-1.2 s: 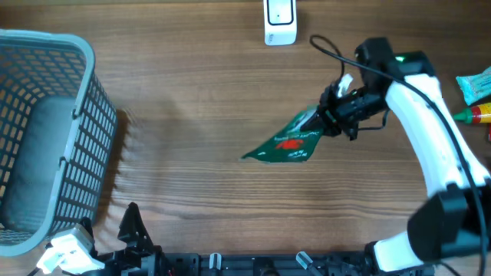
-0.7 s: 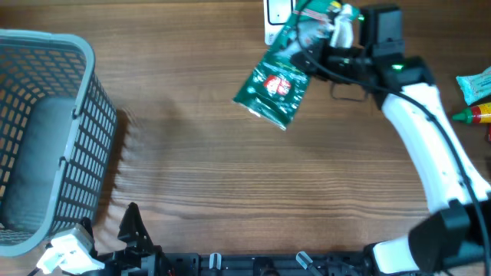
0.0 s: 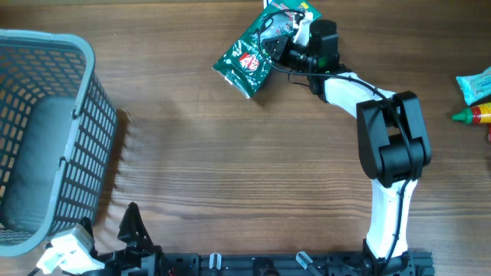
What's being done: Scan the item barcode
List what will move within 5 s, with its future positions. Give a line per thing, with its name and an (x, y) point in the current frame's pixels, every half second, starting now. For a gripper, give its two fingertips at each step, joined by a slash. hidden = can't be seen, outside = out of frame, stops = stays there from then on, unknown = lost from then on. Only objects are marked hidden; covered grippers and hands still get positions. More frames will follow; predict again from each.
green 3M glove packet: (265, 45) (340, 57) (418, 71) (439, 87) (445, 91) stops
left gripper: (85, 219)/(133, 202) (85, 219)/(133, 202) (85, 219)/(133, 202) (85, 219)/(133, 202) (85, 219)/(133, 202) (85, 219)/(133, 202) (85, 218)/(133, 202) (85, 212)/(133, 197) (85, 207)/(133, 193) (97, 187)/(145, 178) (131, 146)/(174, 145)
right gripper: (263, 44)/(270, 40) (329, 56)/(336, 49) (408, 54)/(422, 50) (448, 41)/(473, 44) (408, 116)/(454, 115) (364, 158)/(416, 136) (335, 156)/(380, 131) (337, 152)/(381, 133) (339, 148)/(382, 135) stops

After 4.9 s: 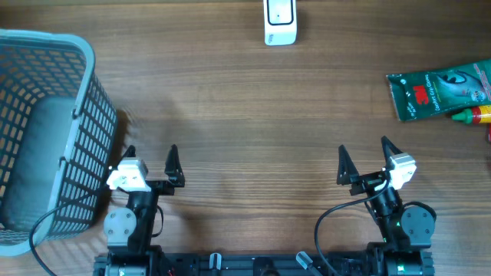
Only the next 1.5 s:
left gripper: (131, 146)/(174, 145) (129, 146)/(172, 144) (129, 146)/(172, 144) (121, 148)/(164, 143)

